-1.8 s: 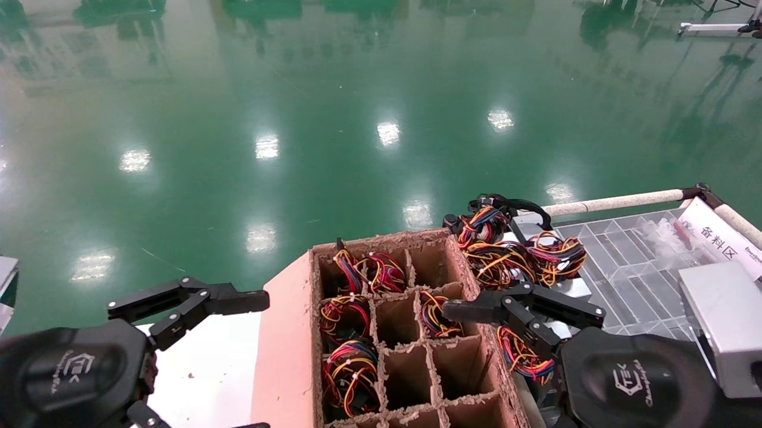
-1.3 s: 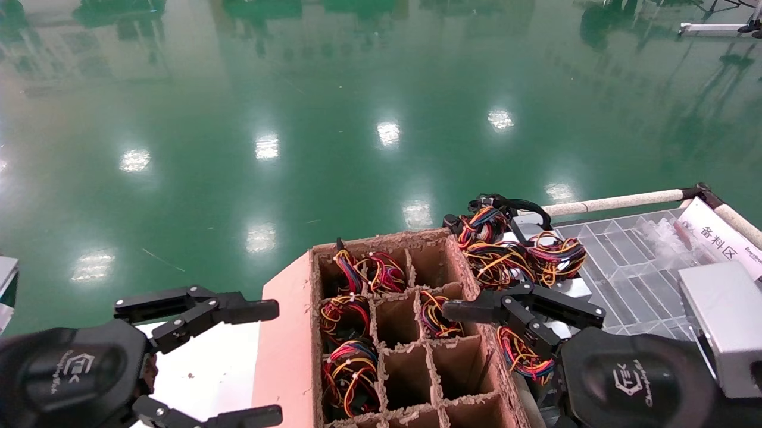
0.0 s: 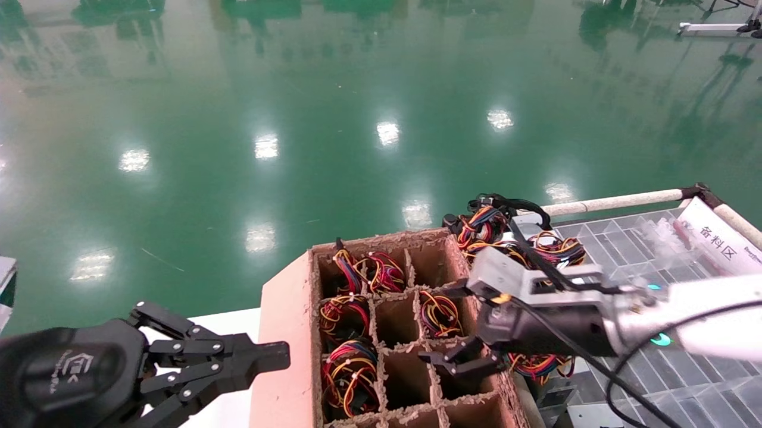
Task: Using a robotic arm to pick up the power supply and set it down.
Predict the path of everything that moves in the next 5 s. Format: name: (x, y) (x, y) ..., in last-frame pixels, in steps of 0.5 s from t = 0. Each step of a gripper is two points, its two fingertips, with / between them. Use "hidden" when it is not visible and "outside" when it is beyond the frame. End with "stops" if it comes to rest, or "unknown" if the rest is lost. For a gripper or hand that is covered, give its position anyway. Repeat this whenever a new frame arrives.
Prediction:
grey power supply with coloured cables: (441, 331) (441, 331) (441, 331) (441, 331) (438, 325) (433, 296) (455, 234) (540, 216) (654, 262) (642, 309) (608, 309)
robot's left gripper: (289, 354)/(289, 346) (289, 353)/(289, 347) (288, 365)/(287, 336) (280, 395)/(279, 314) (268, 419)/(269, 301) (264, 426)/(265, 297) stops
robot's right gripper: (432, 355)/(446, 305) (424, 338)/(437, 295) (426, 330)/(436, 303) (430, 324)/(434, 313) (430, 304)/(431, 301) (433, 257)/(434, 255) (464, 181)/(465, 179) (568, 144)/(570, 141) (676, 194)/(678, 191) (668, 249)/(669, 247) (634, 259)/(635, 257)

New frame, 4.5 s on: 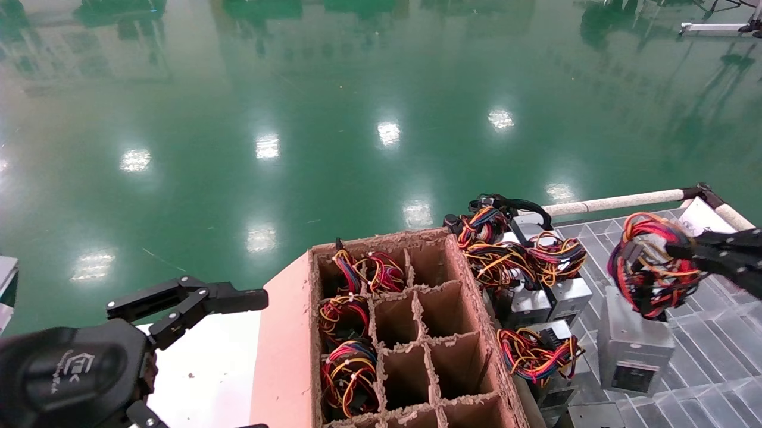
grey power supply with coloured cables: (642, 309) (608, 309) (598, 315) (593, 319) (601, 324) (622, 320) (630, 319) (614, 308) (614, 307) (641, 301) (614, 289)
robot's right gripper: (668, 249)/(669, 247) (634, 259)/(635, 257) (619, 270)/(620, 268) (613, 277)/(614, 275) (632, 288)/(634, 287) (672, 286)/(673, 284) (677, 280)/(679, 278) (651, 264)/(653, 263) (654, 269)/(656, 268) (694, 249)/(696, 248) (657, 233)/(660, 232)

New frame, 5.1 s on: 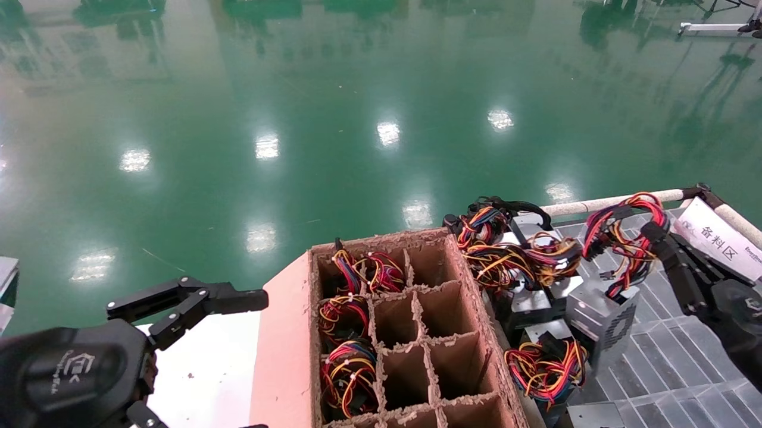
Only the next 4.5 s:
grey power supply with coloured cables: (608, 287) (599, 296) (625, 310) (645, 326) (654, 338) (664, 355) (658, 346) (625, 336) (589, 346) (589, 346)
robot's right gripper: (650, 232)/(652, 232) (644, 247)/(646, 247) (684, 276)/(687, 275) (717, 301)/(720, 300) (734, 323)/(737, 322) (761, 334)/outside (730, 319)/(732, 318) (686, 312)/(689, 310) (686, 314)/(697, 308) (639, 304)/(662, 283)

